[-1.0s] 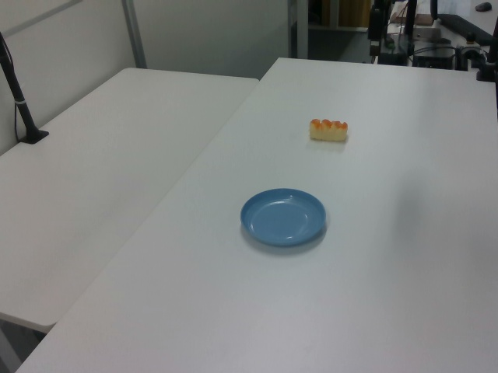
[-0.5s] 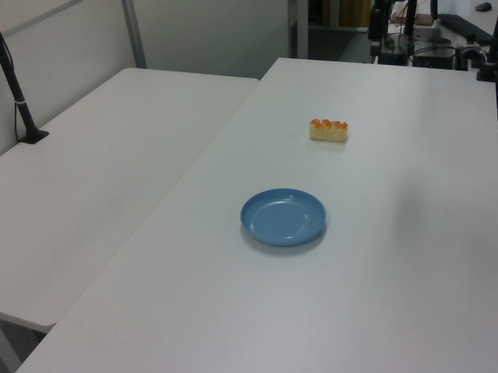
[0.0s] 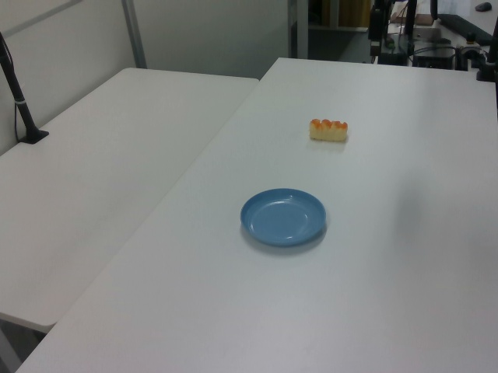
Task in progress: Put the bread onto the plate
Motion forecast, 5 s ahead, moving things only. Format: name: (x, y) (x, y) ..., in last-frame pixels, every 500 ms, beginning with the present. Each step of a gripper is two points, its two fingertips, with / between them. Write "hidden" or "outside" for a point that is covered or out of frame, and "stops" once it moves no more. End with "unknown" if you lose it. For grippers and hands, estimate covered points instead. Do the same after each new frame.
yellow bread with orange top: (328, 131) (328, 131) (328, 131) (328, 131) (328, 131) (324, 132) (303, 150) (294, 181) (287, 203) (284, 212) (284, 213)
gripper: (382, 39)/(376, 56) (384, 37)/(376, 53) (357, 71)/(349, 86) (339, 107)/(331, 123) (334, 121)/(326, 136) (329, 129)/(325, 136) (306, 142)/(302, 150) (300, 188)/(294, 197) (287, 205)/(278, 215) (290, 200)/(274, 221) (293, 147)/(276, 166)

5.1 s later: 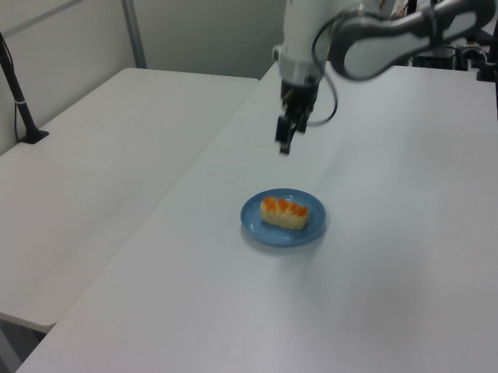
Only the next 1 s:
gripper: (301, 133)/(285, 153) (350, 75)/(342, 92) (371, 46)/(361, 62)

